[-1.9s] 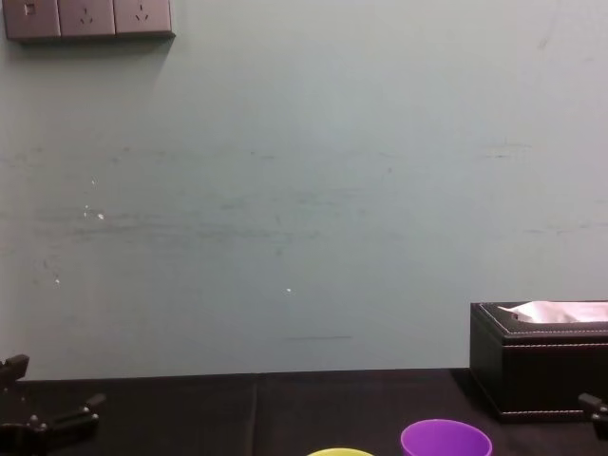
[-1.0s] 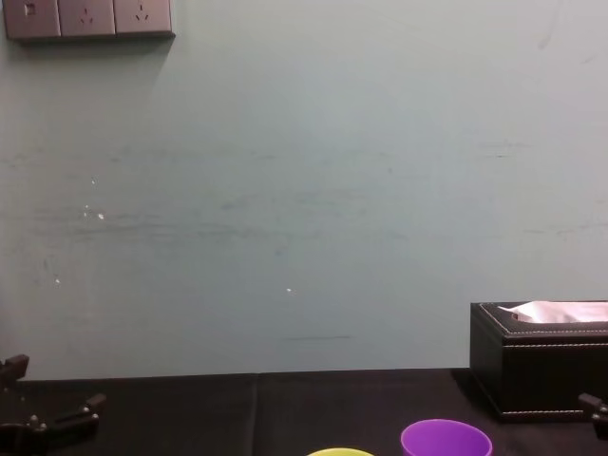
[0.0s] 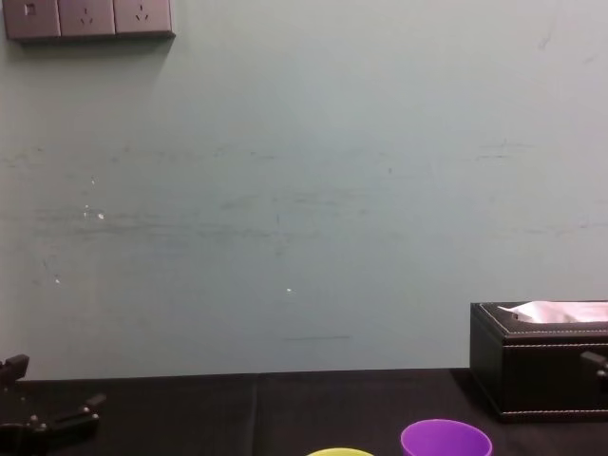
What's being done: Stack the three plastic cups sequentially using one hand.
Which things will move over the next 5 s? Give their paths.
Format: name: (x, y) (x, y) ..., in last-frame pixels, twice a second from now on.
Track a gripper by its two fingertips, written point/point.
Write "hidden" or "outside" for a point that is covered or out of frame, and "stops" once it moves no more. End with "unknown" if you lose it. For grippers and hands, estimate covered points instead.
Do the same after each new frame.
blue plastic cup: hidden hidden hidden hidden hidden hidden hidden hidden hidden (524, 444) (448, 399)
right gripper: (584, 357)/(606, 328) outside outside outside outside outside outside outside outside outside (387, 412)/(435, 386)

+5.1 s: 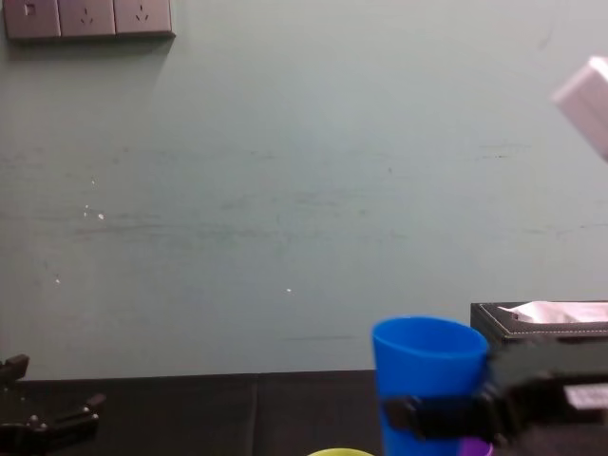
blue plastic cup: (428, 388) (356, 380) (346, 389) (336, 399) (332, 406) (332, 410) (333, 414) (334, 421) (335, 426) (338, 433) (340, 440)
right gripper: (387, 412)/(435, 386) (318, 398)/(362, 371) (308, 413)/(351, 384) (298, 427)/(341, 397) (294, 441)/(336, 411) (294, 450)/(335, 419) (295, 454)/(337, 427) (295, 454)/(339, 442) (290, 454)/(345, 436) (344, 452)/(405, 420) (398, 448)/(465, 404)

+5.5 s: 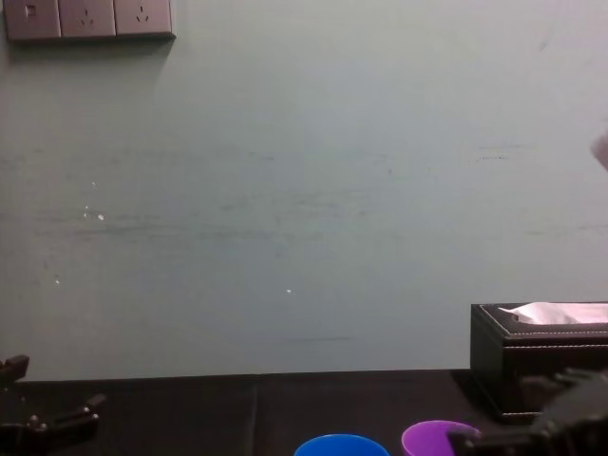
purple plastic cup: (447, 440) (447, 440) (447, 440) (447, 440) (447, 440) (447, 440) (445, 440) (442, 439) (443, 423) (439, 371) (404, 346)
right gripper: (452, 445)/(524, 389) outside outside outside outside outside (400, 454)/(461, 454) (405, 454)/(450, 454) (408, 445)/(448, 432) (400, 378)/(445, 359) (364, 353)/(410, 333)

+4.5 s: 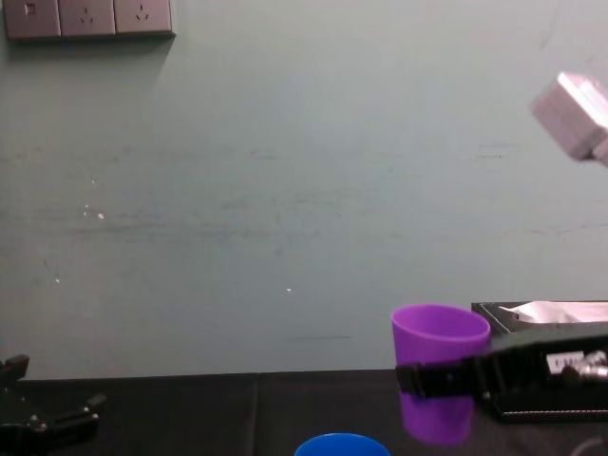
purple plastic cup: (439, 371) (404, 346) (363, 374) (352, 391) (346, 390) (340, 389) (339, 395) (337, 401) (339, 406) (340, 420) (342, 436)
right gripper: (400, 378)/(445, 359) (364, 353)/(410, 333) (322, 386)/(368, 361) (313, 410)/(357, 384) (307, 407)/(351, 380) (301, 403)/(345, 377) (300, 414)/(343, 387) (299, 425)/(342, 397) (301, 435)/(344, 407) (303, 420)/(355, 385) (305, 399)/(368, 356)

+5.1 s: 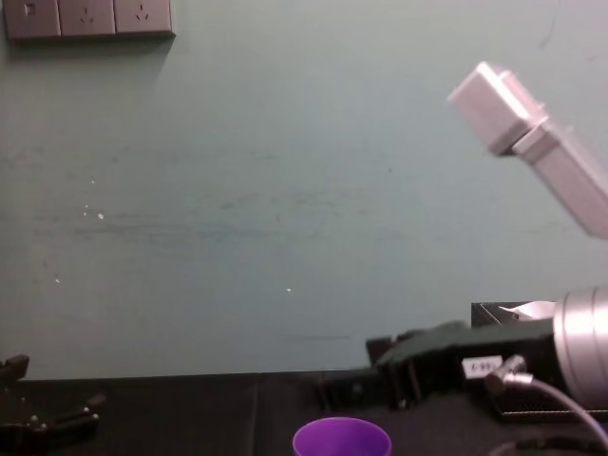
right gripper: (305, 395)/(371, 351) (403, 377)/(477, 349) (478, 432)/(558, 407) (484, 448)/(571, 428) stops

